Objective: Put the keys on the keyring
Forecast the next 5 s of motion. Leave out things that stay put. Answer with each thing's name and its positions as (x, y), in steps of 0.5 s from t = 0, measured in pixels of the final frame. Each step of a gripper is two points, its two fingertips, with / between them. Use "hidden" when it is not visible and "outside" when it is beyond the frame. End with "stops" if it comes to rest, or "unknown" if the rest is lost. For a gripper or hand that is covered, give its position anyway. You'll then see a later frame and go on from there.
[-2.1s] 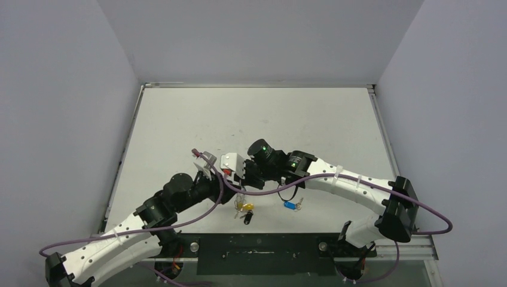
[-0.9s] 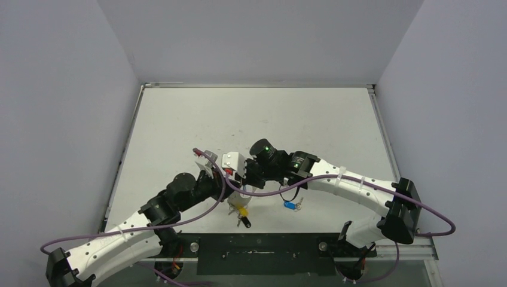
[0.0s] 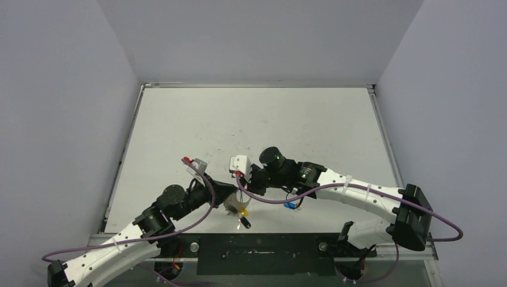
large metal keyring plate: (237, 202) (237, 203) (237, 197) (236, 182) (239, 181) (244, 187) stops
key with black tag: (244, 222) (245, 224) (241, 221) (233, 211) stops
key with small blue tag: hidden hidden (241, 191) (237, 176) (242, 168) (247, 170) (246, 166) hidden hidden hidden hidden
robot's left gripper: (234, 185)/(235, 186) (234, 185)/(235, 186) (231, 179)/(232, 180) (237, 164)/(238, 165) (231, 153)/(232, 153) (226, 146)/(243, 151) (209, 161)/(227, 163) (201, 178)/(217, 175) (215, 174)/(224, 167) (223, 169)/(226, 166) (225, 170)/(228, 166)
robot's right gripper: (239, 189)/(240, 187) (238, 192)/(239, 191) (242, 206)/(243, 189) (254, 183)/(266, 159) (264, 168)/(285, 153) (261, 171)/(281, 157) (251, 172)/(268, 156) (232, 173)/(244, 156) (238, 171)/(252, 156) (245, 171)/(260, 157) (246, 172)/(260, 158)

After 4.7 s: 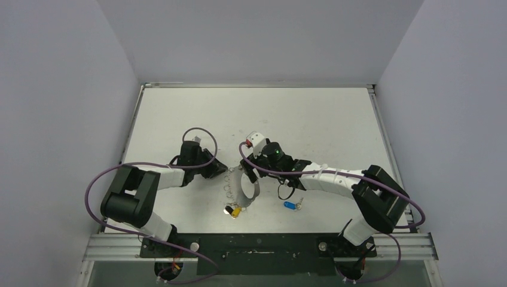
key with yellow tag: (236, 212) (236, 212) (236, 212) (238, 216) (241, 223) (242, 223) (242, 223) (242, 223) (242, 223) (241, 221) (241, 211)
key with small blue tag: hidden hidden hidden hidden (243, 170) (243, 170) (244, 170) (245, 170) (247, 171) (252, 181) (253, 181)
robot's left gripper: (224, 169)/(227, 167) (227, 170)/(229, 167) (229, 171)/(230, 170) (227, 175)/(228, 174) (232, 180)/(234, 180) (220, 184)/(229, 181) (228, 173)/(234, 171) (235, 174)/(237, 173) (235, 169)/(236, 169) (242, 168)/(243, 168) (245, 167)/(246, 168)

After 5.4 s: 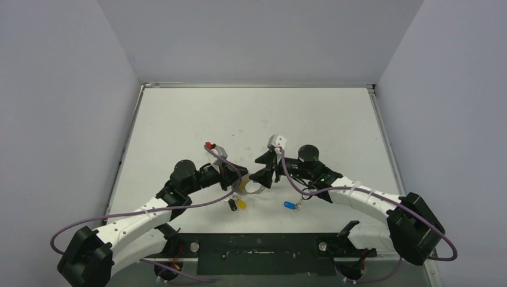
key with yellow tag: (241, 204) (240, 204) (232, 210) (237, 203) (242, 198) stops
key with small blue tag: (253, 181) (255, 182) hidden (250, 183) (243, 187) (242, 189) (246, 189) (249, 190) (251, 190) stops
robot's left gripper: (247, 169)/(248, 170) (247, 170)/(248, 171) (244, 167)/(245, 169) (239, 169)/(240, 170) (242, 174)/(243, 175) (242, 174)/(243, 176) (242, 173)/(242, 175) (242, 172)/(242, 174) (241, 172)/(242, 175) (235, 170)/(240, 180) (239, 176)/(242, 183)
robot's right gripper: (249, 175)/(255, 161) (248, 176)/(252, 164) (243, 173)/(244, 171) (245, 175)/(249, 164) (245, 173)/(247, 161) (243, 177)/(243, 167) (242, 176)/(242, 173) (242, 176)/(242, 175) (245, 176)/(245, 175) (249, 176)/(249, 174) (249, 181)/(249, 180)

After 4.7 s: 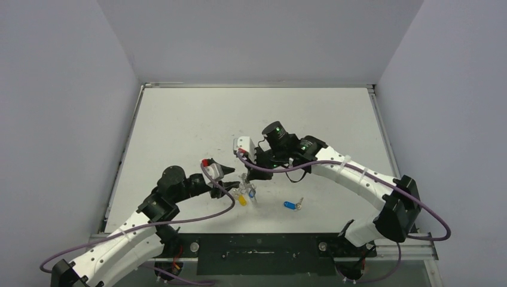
key with small blue tag: (251, 193) (255, 194) (258, 195) (258, 193) (257, 188) (257, 184) (253, 183) (249, 183) (251, 187) (249, 185) (247, 190)
robot's left gripper: (235, 170)/(240, 181) (243, 178)/(244, 184) (248, 179)/(248, 181) (249, 180)/(249, 182) (246, 180)/(247, 181) (244, 173)/(245, 174) stops
robot's right gripper: (247, 178)/(247, 177) (249, 182)/(249, 181) (249, 182)/(249, 181) (249, 183)/(249, 181) (250, 180)/(252, 172) (252, 178)/(254, 167) (249, 181)/(251, 171) (246, 175)/(248, 165) (251, 166)/(253, 156) (246, 175)/(245, 164) (244, 174)/(243, 173)

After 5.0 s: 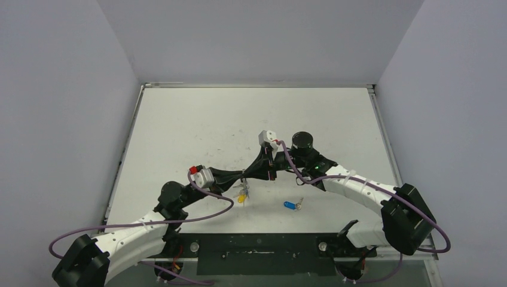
large metal keyring plate: (245, 189) (251, 187) (257, 186) (257, 189) (254, 198) (253, 199) (252, 193) (250, 189) stops
key with yellow tag: (241, 197) (245, 196) (250, 194) (250, 195) (250, 196) (250, 195) (251, 194) (245, 196) stops
key with black tag: (240, 189) (244, 183) (248, 178) (252, 179) hidden hidden (252, 180) (246, 185) (244, 190) stops
key with small blue tag: (246, 190) (254, 189) (261, 189) (261, 190) (257, 200) (257, 198) (254, 196) (253, 190) stops
robot's left gripper: (243, 172)/(243, 173) (241, 170)/(244, 178) (238, 168)/(243, 179) (243, 175)/(246, 185) (251, 177)/(253, 184) (254, 182)/(255, 185) (252, 181)/(252, 183) (247, 174)/(248, 175) stops
robot's right gripper: (244, 174)/(243, 173) (249, 175)/(249, 173) (253, 171)/(253, 170) (257, 178)/(257, 177) (254, 185)/(254, 183) (253, 186)/(253, 184) (253, 184)/(255, 171) (251, 173)/(254, 160) (246, 170)/(247, 161) (245, 172)/(245, 167) (244, 172)/(244, 169)

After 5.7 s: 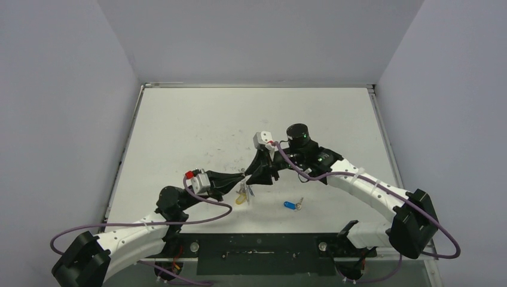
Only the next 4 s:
large metal keyring plate: (246, 188) (241, 177) (244, 185) (245, 187) (243, 184) (241, 185) (241, 186) (241, 186) (244, 190)
key with yellow tag: (240, 199) (242, 186) (238, 200) (245, 198) (244, 193) (239, 195) (241, 198) stops
key with black tag: (242, 190) (236, 167) (235, 194) hidden hidden (233, 188) (237, 187) stops
robot's right gripper: (246, 182)/(244, 175) (244, 178)/(244, 176) (246, 174)/(246, 172) (245, 180)/(245, 169) (249, 171)/(250, 161) (240, 165)/(241, 158) (238, 169)/(238, 167) (240, 177)/(239, 165) (242, 177)/(242, 171)

